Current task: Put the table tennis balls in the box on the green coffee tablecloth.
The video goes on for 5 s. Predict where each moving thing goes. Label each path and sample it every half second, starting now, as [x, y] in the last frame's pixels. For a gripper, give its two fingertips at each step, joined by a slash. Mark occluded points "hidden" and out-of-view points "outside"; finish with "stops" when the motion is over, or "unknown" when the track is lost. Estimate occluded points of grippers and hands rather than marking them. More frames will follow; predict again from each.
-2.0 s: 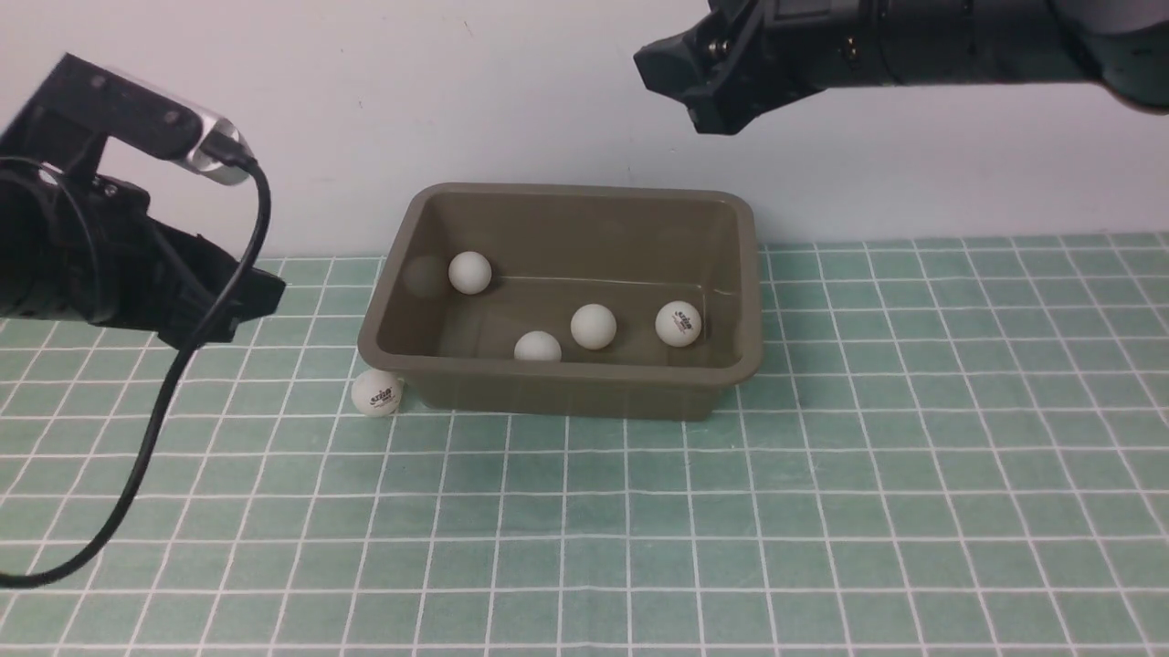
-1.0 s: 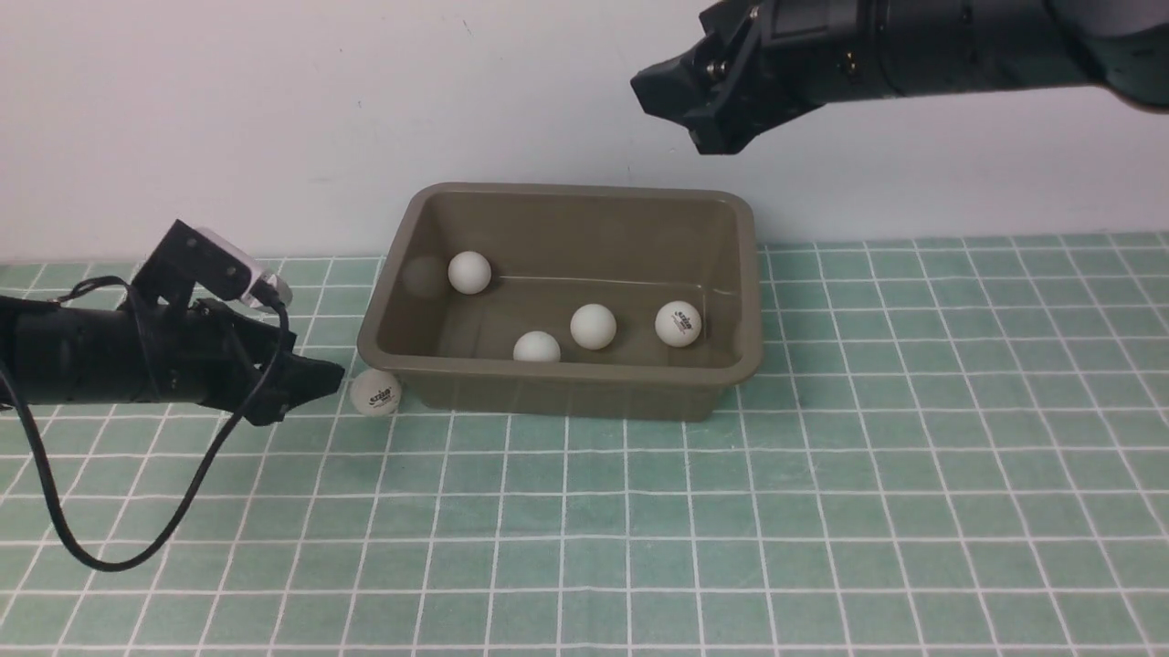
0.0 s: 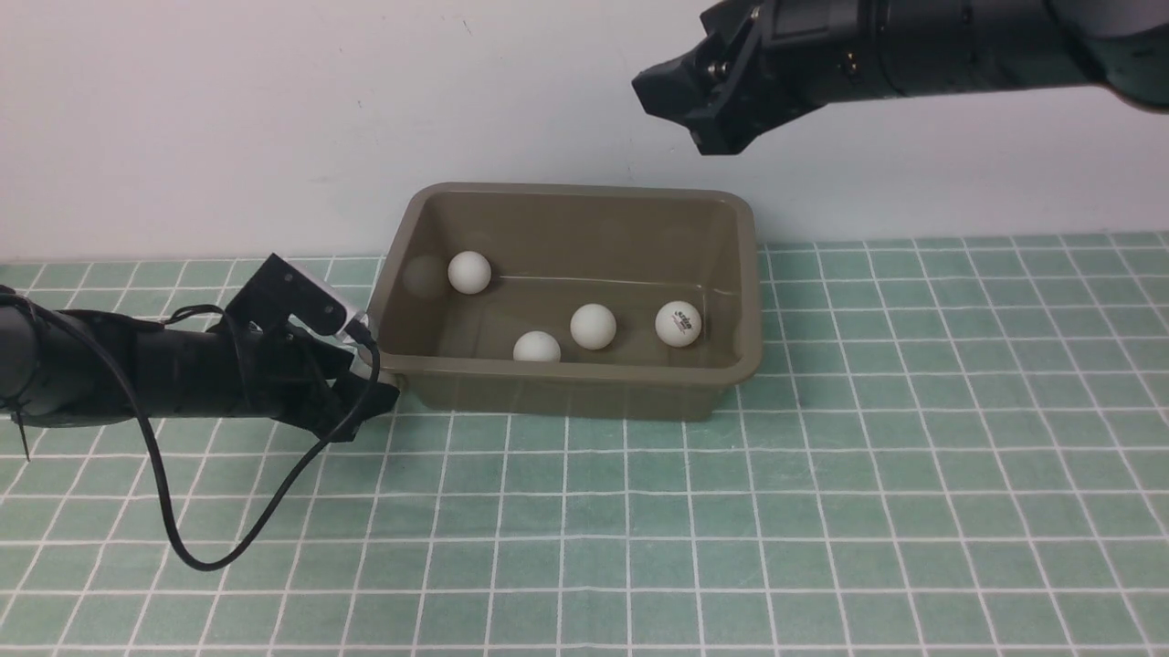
white table tennis ball: [376, 392] [321, 369] [366, 256] [436, 298] [458, 321] [464, 330] [460, 338] [463, 338] [466, 339] [464, 337] [459, 332]
white table tennis ball: hidden hidden hidden hidden hidden hidden hidden hidden [305, 310] [356, 299] [441, 282]
white table tennis ball: [469, 272] [469, 272] [469, 272] [469, 272] [469, 272] [469, 272] [469, 272] [469, 273] [469, 275] [483, 291] [506, 316]
white table tennis ball: [537, 352] [537, 352] [537, 352] [537, 352] [537, 352] [537, 352] [537, 352] [538, 354] [538, 355] [547, 358] [562, 360]
robot's left gripper: [358, 372]/[384, 394] [289, 326]/[319, 348] [361, 228]/[389, 252] [390, 228]/[429, 251] [280, 253]/[310, 287] [293, 272]/[320, 311] [339, 310]/[365, 342] [391, 323]/[417, 353] [350, 335]/[371, 357] [342, 248]/[361, 271] [468, 259]/[497, 291]
robot's right gripper: [646, 79]/[702, 25] [648, 75]/[704, 18] [650, 69]/[706, 13] [651, 64]/[708, 8] [652, 60]/[709, 5] [652, 60]/[709, 4] [653, 61]/[709, 3] [655, 63]/[711, 4] [656, 62]/[712, 2] [658, 59]/outside [664, 56]/outside

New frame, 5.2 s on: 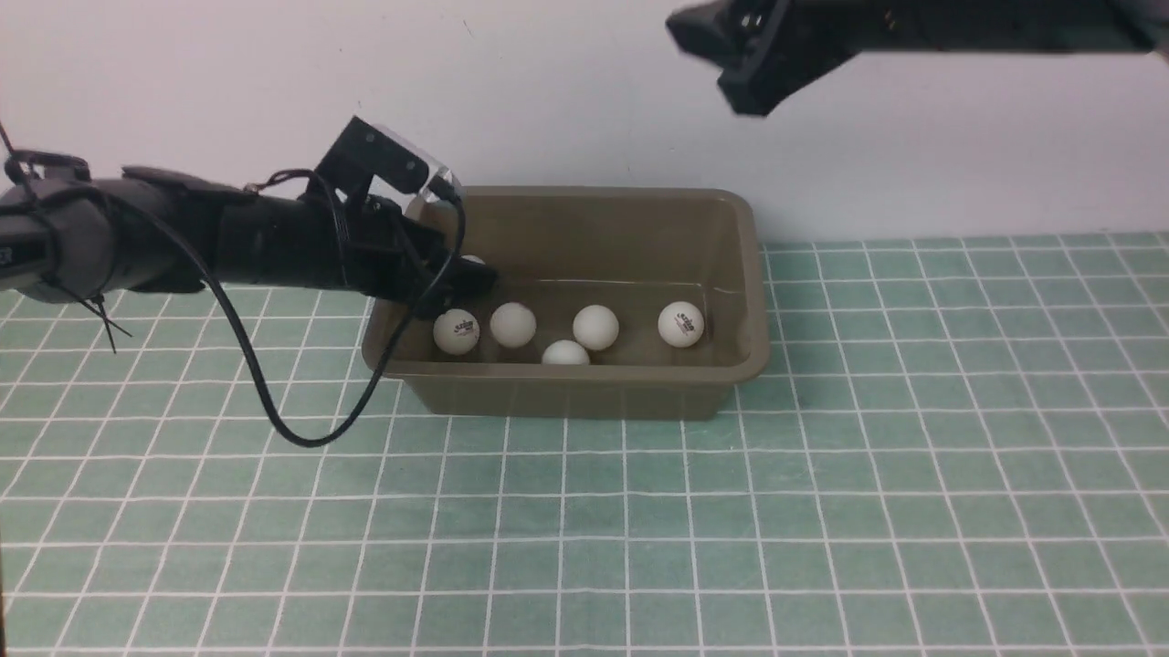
white table tennis ball: [513, 325] [576, 291] [635, 281] [679, 281] [690, 281] stops
white table tennis ball: [566, 361] [629, 351] [648, 339] stops
robot's left gripper: [453, 250]/[495, 282] [321, 92]/[379, 123] [69, 29]/[162, 59] [24, 15]/[125, 50] [51, 24]/[149, 54] [66, 24]/[161, 51] [88, 15]/[181, 42] [113, 4]/[203, 29] [127, 12]/[215, 37] [132, 9]/[219, 35] [146, 3]/[231, 27]
robot's right gripper: [685, 6]/outside outside outside [1105, 372]/outside [1095, 462]/[1167, 412] [1127, 506]/outside outside outside outside stops

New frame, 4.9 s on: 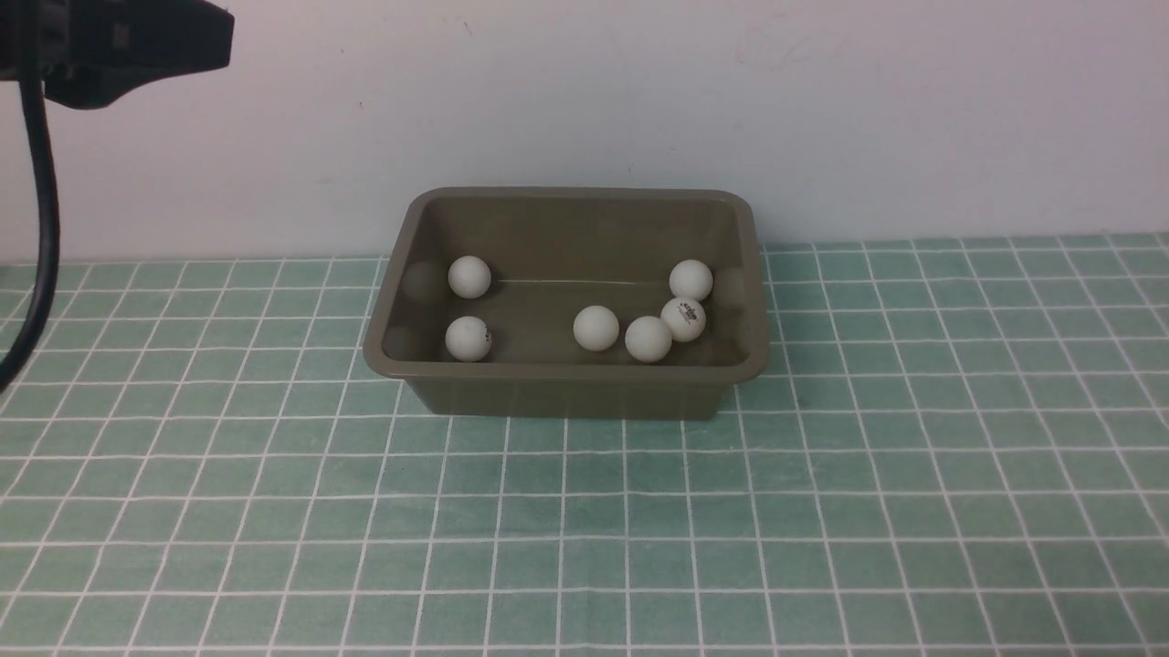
robot's left gripper: [140, 8]/[226, 32] outside outside [40, 322]/[142, 341] [28, 503]/[130, 519] outside outside outside outside stops

